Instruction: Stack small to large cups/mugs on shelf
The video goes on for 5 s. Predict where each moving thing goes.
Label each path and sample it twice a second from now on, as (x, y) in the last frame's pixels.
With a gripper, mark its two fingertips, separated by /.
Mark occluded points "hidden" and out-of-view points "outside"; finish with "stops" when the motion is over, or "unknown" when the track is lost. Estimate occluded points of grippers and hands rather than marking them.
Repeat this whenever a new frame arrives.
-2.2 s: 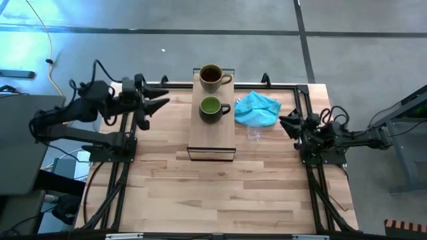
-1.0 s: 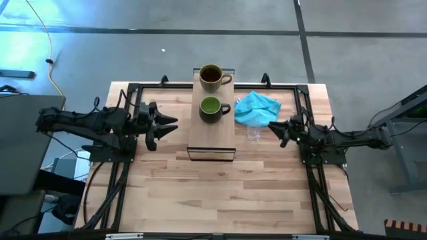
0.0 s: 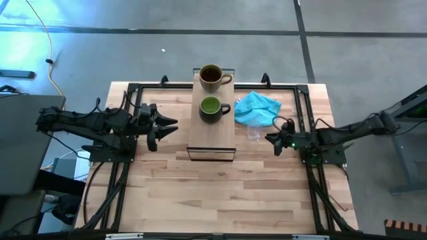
robot's right gripper: (265, 137)/(266, 135) (262, 140)/(263, 139) (263, 128)/(265, 125) (262, 122)/(263, 120) (258, 119)/(259, 117) (259, 124)/(261, 123) (260, 127)/(262, 126) stops

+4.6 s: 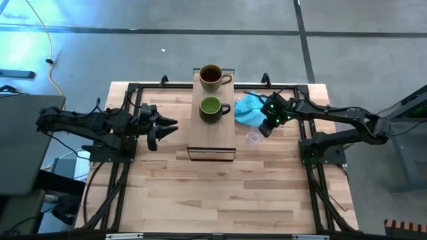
small clear plastic cup: (255, 137) (254, 139) (255, 138) (259, 139) (262, 138) (263, 141) (264, 144) (264, 146) (262, 148) (260, 149) (259, 150)
robot's right gripper: (260, 127)/(260, 127) (259, 128)/(259, 128) (261, 127)/(261, 127) (267, 129)/(267, 129) (268, 128)/(268, 128) (267, 132)/(267, 132) (267, 133)/(267, 133) (267, 135)/(267, 135) (266, 135)/(266, 135) (265, 137)/(265, 137) (263, 140)/(264, 139)

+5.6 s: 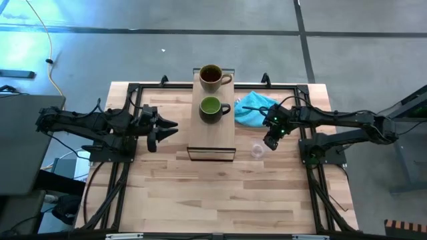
small clear plastic cup: (258, 151) (258, 151) (258, 151) (259, 151) (260, 149) (260, 149) (261, 148) (260, 149) (258, 153) (252, 162) (252, 162)
robot's right gripper: (263, 140)/(264, 139) (260, 139)/(261, 138) (261, 141)/(262, 139) (260, 143)/(261, 141) (260, 143)/(260, 143) (257, 144)/(258, 142) (264, 138)/(265, 137) (262, 137)/(263, 134) (262, 138)/(263, 135) (259, 142)/(260, 140) (258, 152)/(258, 149)

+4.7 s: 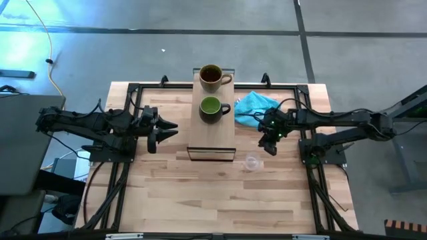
small clear plastic cup: (252, 162) (252, 162) (252, 162) (252, 162) (253, 163) (255, 165) (257, 166) (258, 164) (258, 161) (264, 159) (264, 159)
robot's right gripper: (258, 146)/(258, 144) (258, 152)/(258, 150) (258, 155)/(259, 152) (258, 154)/(259, 151) (256, 155)/(257, 153) (258, 156)/(258, 156) (258, 155)/(258, 155) (258, 153)/(258, 153) (257, 148)/(257, 148) (263, 149)/(263, 149) (264, 150)/(264, 150)

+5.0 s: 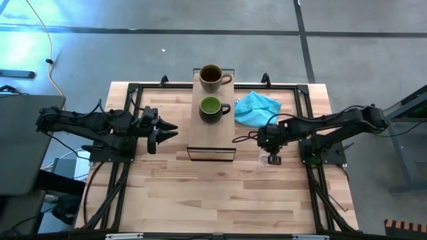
small clear plastic cup: (264, 159) (263, 160) (263, 161) (262, 163) (264, 166) (265, 169) (266, 171) stops
robot's right gripper: (264, 150)/(264, 150) (263, 150)/(263, 150) (263, 150)/(263, 150) (263, 151)/(263, 151) (263, 153)/(263, 153) (265, 159)/(265, 159) (265, 161)/(265, 161) (265, 164)/(264, 160) (266, 165)/(267, 160) (268, 167)/(270, 163) (270, 167)/(274, 165)

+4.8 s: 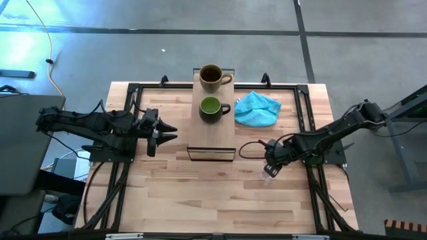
small clear plastic cup: (268, 174) (268, 175) (269, 179) (268, 177) (267, 175) (265, 171) (264, 165) (263, 165) (264, 168) stops
robot's right gripper: (271, 166)/(274, 163) (272, 172)/(276, 170) (275, 178)/(279, 176) (277, 173)/(278, 173) (274, 166)/(274, 166) (272, 161)/(272, 161) (267, 151)/(267, 151) (267, 157)/(267, 157) (267, 160)/(267, 160) stops

